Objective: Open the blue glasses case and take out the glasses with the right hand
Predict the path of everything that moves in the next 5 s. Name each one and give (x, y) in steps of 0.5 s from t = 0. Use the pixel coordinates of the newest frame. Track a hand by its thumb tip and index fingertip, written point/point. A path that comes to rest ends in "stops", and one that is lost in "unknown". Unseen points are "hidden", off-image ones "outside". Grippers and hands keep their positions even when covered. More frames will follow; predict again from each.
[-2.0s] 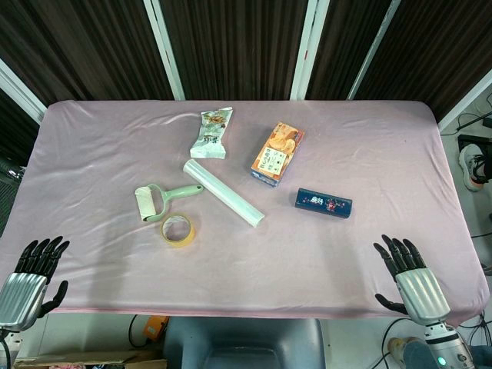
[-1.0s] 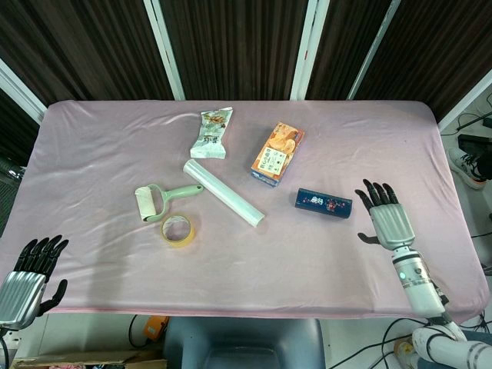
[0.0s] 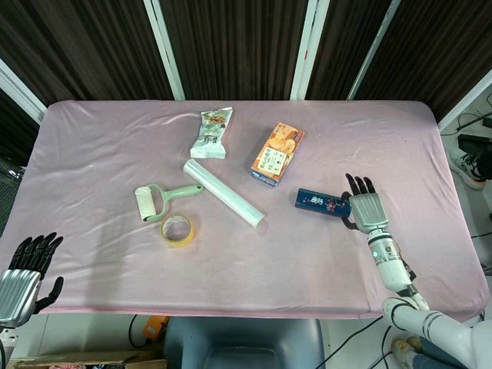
blue glasses case: (324, 203) (324, 203) (327, 204) (327, 195) (327, 195) (327, 195) (326, 196) (307, 205) (295, 229) (305, 248) (324, 259)
wire-framed glasses: hidden hidden (327, 202) (327, 203) (327, 203) (327, 203) (326, 204) (314, 212) (309, 232) (318, 245) (331, 247)
left robot hand: (61, 278)/(62, 238) (60, 278)/(62, 238) (61, 278)/(63, 238) (64, 275)/(66, 236) (63, 278)/(66, 238) (62, 278)/(64, 238) (61, 278)/(63, 238) (62, 280)/(65, 240) (64, 282)/(67, 242) (66, 282)/(69, 242) (68, 282)/(72, 243)
right robot hand: (343, 218)/(342, 197) (345, 216)/(343, 196) (351, 206)/(349, 194) (357, 181)/(357, 160) (334, 206)/(329, 181) (322, 209)/(316, 191) (313, 216)/(307, 200) (304, 238)/(297, 220) (314, 267)/(303, 250) (334, 278)/(322, 262) (360, 269)/(353, 255)

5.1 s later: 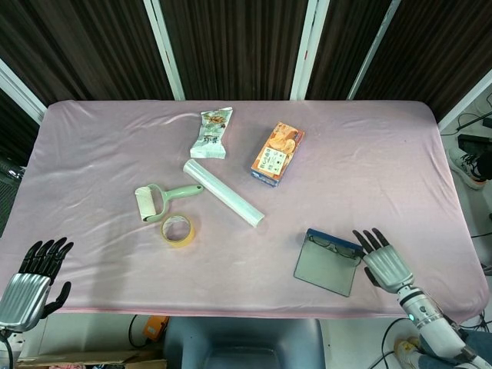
blue glasses case: (328, 261) (338, 252) (338, 252) (338, 252) (338, 252) (337, 251) (335, 248) (335, 245) (336, 243) (337, 243) (342, 240)
wire-framed glasses: (334, 248) (334, 238) (334, 238) (334, 238) (334, 238) (333, 237) (332, 234) (333, 232) (335, 232) (336, 243) (342, 266)
right robot hand: (365, 268)/(359, 254) (360, 240)/(354, 227) (352, 236)/(345, 218) (335, 235)/(328, 219) (331, 236)/(324, 220) (331, 234)/(324, 218) (331, 232)/(323, 215) (332, 229)/(324, 213) (333, 228)/(325, 211) (334, 227)/(326, 211) (338, 224)/(332, 207)

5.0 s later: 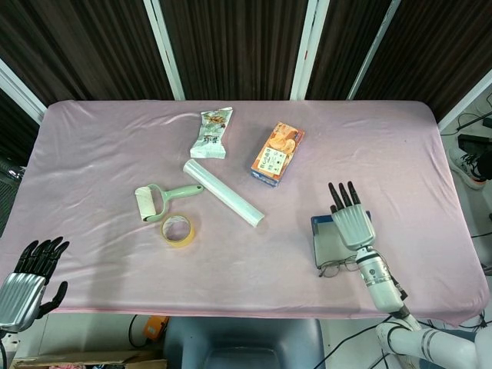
blue glasses case: (342, 240) (360, 223) (363, 219) stops
wire-framed glasses: (342, 266) (342, 267) (342, 267) (342, 267) (342, 267) (342, 267) (335, 266) (313, 264) (259, 263) (241, 263) (241, 263)
right robot hand: (338, 224)/(332, 207) (358, 209)/(354, 191) (361, 205)/(356, 184) (351, 241)/(344, 218) (346, 264)/(338, 244) (344, 267)/(337, 250) (336, 266)/(330, 251) (313, 265)/(307, 251) (257, 265)/(250, 250) (253, 263)/(238, 239) (324, 271)/(313, 230)

